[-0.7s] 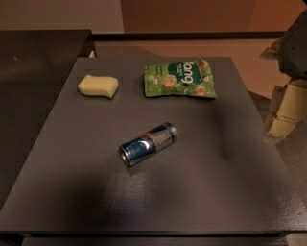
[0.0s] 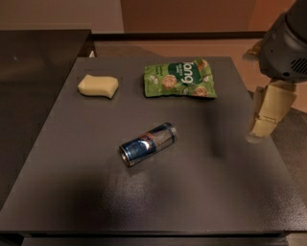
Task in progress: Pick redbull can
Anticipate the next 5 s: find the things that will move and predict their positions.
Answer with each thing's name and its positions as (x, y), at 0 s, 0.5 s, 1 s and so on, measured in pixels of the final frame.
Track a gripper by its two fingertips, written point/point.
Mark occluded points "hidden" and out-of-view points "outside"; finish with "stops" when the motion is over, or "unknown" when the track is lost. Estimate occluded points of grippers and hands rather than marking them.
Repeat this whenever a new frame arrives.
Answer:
blue and silver Red Bull can: (148, 144) (148, 144) (148, 144) (148, 144) (148, 144) (148, 144) (149, 146) (147, 141) (146, 125) (145, 107) (144, 91)
robot gripper: (254, 141)/(245, 58) (223, 143)/(212, 64) (199, 148)/(184, 75) (183, 156)/(162, 87) (175, 167)/(148, 100) (165, 171)/(139, 114) (152, 163)/(139, 136) (147, 155)/(138, 132) (145, 139)/(137, 118) (144, 120)/(137, 100) (144, 105)/(137, 84)

